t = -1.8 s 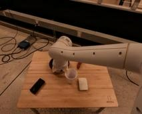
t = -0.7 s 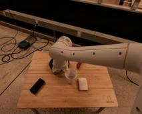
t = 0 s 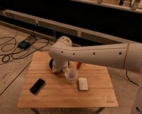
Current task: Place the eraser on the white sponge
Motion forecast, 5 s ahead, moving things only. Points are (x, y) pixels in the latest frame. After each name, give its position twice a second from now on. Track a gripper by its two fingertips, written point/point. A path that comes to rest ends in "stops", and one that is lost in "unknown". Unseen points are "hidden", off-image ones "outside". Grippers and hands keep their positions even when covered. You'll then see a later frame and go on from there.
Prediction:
robot's right gripper: (66, 74)/(53, 73) (66, 74)/(53, 73) (66, 74)/(53, 73) (64, 74)/(51, 74) (53, 77)/(39, 77) (44, 79)/(30, 81) (39, 82)/(25, 84) (39, 85)/(26, 87) (40, 85)/(28, 87) (41, 85)/(29, 87) (42, 86)/(30, 88)

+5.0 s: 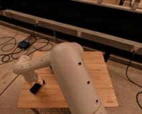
black rectangular eraser: (38, 86) (38, 86) (39, 86) (40, 86) (41, 86) (40, 86) (39, 86) (38, 83) (43, 79) (48, 75) (57, 76)
robot's right gripper: (42, 86)/(30, 88) (43, 87)/(31, 88) (44, 87)/(32, 89) (45, 88)/(34, 88) (46, 88)/(35, 87) (45, 88)/(36, 87) (41, 87)/(40, 87) (39, 85)/(38, 85) (40, 80)/(39, 80) (47, 76)/(46, 76) (58, 76)/(57, 76)

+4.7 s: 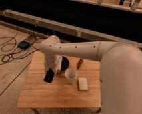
black rectangular eraser: (50, 74) (61, 78) (73, 81) (80, 84) (82, 84) (83, 83) (83, 82) (83, 82) (84, 81) stops
robot's right gripper: (51, 75)/(50, 75) (62, 77)/(61, 77) (73, 82)/(72, 81) (81, 85)/(80, 85) (82, 84)/(81, 84) (83, 83)/(82, 83) (84, 83)/(83, 82) (85, 83)/(82, 82) (89, 85)/(78, 80) (89, 85)/(78, 79) (89, 84)/(79, 79)

